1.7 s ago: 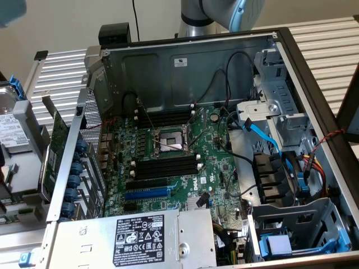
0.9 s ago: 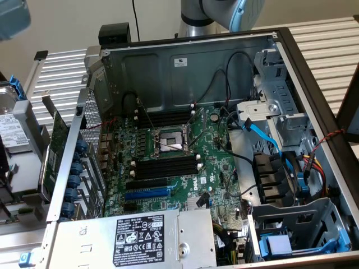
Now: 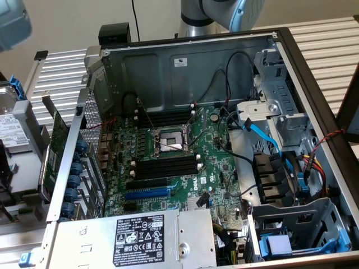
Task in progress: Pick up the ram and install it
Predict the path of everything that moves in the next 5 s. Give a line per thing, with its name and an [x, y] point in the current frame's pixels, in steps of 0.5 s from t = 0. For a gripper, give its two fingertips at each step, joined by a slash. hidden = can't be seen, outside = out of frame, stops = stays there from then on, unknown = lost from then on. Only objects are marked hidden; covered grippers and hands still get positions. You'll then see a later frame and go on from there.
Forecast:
green RAM stick: [0, 211] [0, 211] [0, 211] [0, 211] [0, 211] [0, 207] [0, 202] [0, 195] [0, 187] [0, 177] [0, 165]
black robot gripper: [12, 220]/[13, 196] [12, 219]/[13, 200] [11, 216]/[12, 204] [10, 211]/[12, 207] [10, 210]/[11, 207] [4, 206]/[4, 203] [0, 203]/[0, 201] outside outside outside outside

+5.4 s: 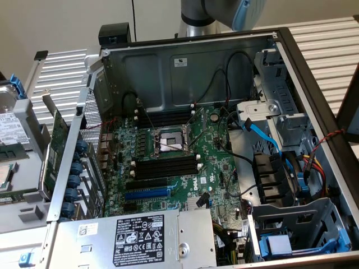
green RAM stick: [0, 156] [0, 142] [0, 128] [0, 114] [6, 107] [17, 103] [31, 100] [44, 97] [56, 93] [69, 89] [81, 85]
black robot gripper: outside outside outside [3, 110]/[4, 108] [14, 104]/[15, 101] [27, 101]/[28, 98] [42, 98]/[43, 95] [54, 94]/[55, 91] [67, 91]/[68, 88] [80, 87]/[80, 84] [93, 83]/[93, 80]

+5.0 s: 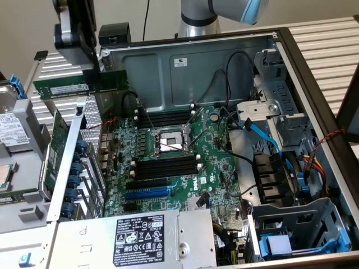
green RAM stick: [81, 85] [96, 82] [110, 80] [123, 77] [133, 75] [138, 73] [144, 71] [151, 71] [156, 75] [158, 80] [159, 85]
black robot gripper: [93, 83]/[93, 80] [108, 80]/[108, 77] [122, 77]/[122, 75] [135, 75]/[136, 72] [145, 73]/[145, 70] [150, 71]/[150, 68] [155, 69]/[155, 67] [163, 69]/[163, 66] [168, 73]/[168, 70] [169, 78]/[169, 75] [170, 83]/[170, 80]

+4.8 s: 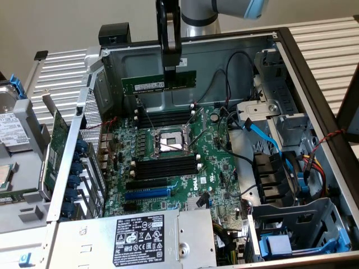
green RAM stick: [159, 83] [160, 87] [160, 92] [160, 96] [161, 101] [161, 106] [161, 111] [162, 115] [162, 118] [162, 120] [163, 123]
black robot gripper: [170, 81]/[170, 78] [170, 85]/[170, 82] [171, 90]/[171, 87] [171, 94]/[171, 92] [172, 99]/[172, 96] [171, 105]/[171, 102] [171, 109]/[171, 106] [172, 113]/[172, 111] [172, 116]/[172, 113] [172, 119]/[172, 116] [172, 121]/[172, 118]

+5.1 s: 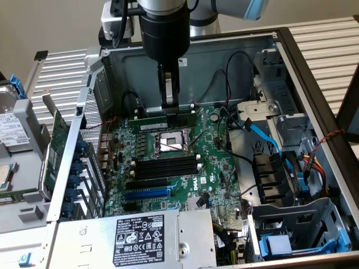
green RAM stick: [163, 123] [163, 127] [163, 131] [164, 134] [164, 138] [164, 141] [164, 145] [164, 148] [164, 150] stops
black robot gripper: [172, 122]/[172, 119] [172, 126]/[172, 123] [172, 129]/[172, 127] [173, 133]/[173, 130] [173, 136]/[173, 134] [173, 140]/[173, 137] [173, 143]/[173, 141] [173, 147]/[173, 144] [174, 149]/[174, 146] stops

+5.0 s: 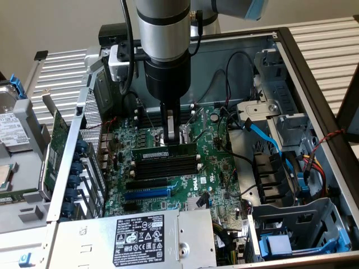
green RAM stick: [164, 152] [164, 153] [165, 154] [165, 155] [165, 156] [165, 157] [165, 158] stops
black robot gripper: [174, 151]/[174, 149] [174, 152]/[174, 149] [174, 153]/[174, 150] [174, 154]/[174, 152] [174, 155]/[174, 153] [175, 156]/[175, 153] [175, 157]/[175, 154] [175, 158]/[175, 155] stops

